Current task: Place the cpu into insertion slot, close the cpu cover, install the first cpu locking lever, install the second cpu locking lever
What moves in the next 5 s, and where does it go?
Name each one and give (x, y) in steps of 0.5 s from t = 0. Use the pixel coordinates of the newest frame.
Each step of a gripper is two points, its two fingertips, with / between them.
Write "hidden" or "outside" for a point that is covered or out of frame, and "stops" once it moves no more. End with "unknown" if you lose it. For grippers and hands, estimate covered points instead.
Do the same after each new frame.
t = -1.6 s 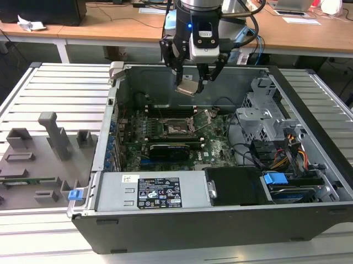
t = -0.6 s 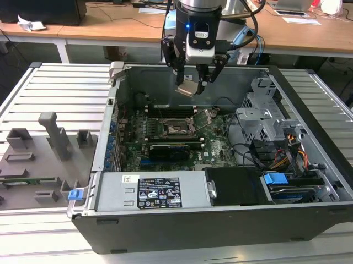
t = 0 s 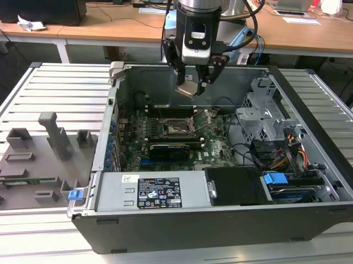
gripper: (199, 94)/(182, 86) (199, 95)/(183, 86) (199, 95)/(183, 86) (198, 96)/(184, 87) (197, 97)/(183, 87) (194, 97)/(181, 87) (194, 98)/(181, 87) (193, 98)/(181, 88) stops

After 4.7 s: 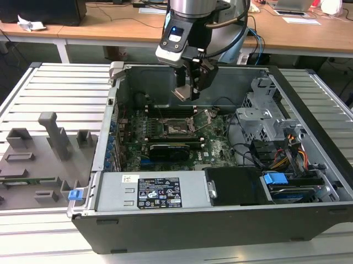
square silver CPU: (185, 92) (184, 94) (184, 96) (184, 97) (184, 98) (183, 101) (183, 103) (183, 105) (182, 107) stops
gripper: (193, 100)/(181, 89) (192, 101)/(181, 91) (192, 103)/(181, 92) (191, 104)/(181, 93) (191, 106)/(181, 94) (190, 108)/(181, 96) (190, 110)/(182, 98) (189, 113)/(183, 100) (188, 114)/(183, 102) stops

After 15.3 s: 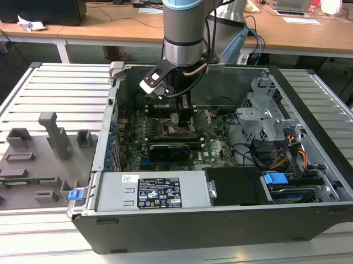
square silver CPU: (179, 119) (179, 120) (178, 121) (178, 122) (178, 122) (178, 123) (178, 123) stops
gripper: (182, 127)/(180, 115) (182, 128)/(180, 116) (181, 129)/(179, 117) (181, 129)/(179, 118) (180, 130)/(179, 118) (180, 130)/(179, 119) (180, 131)/(178, 120) (179, 132)/(178, 120) stops

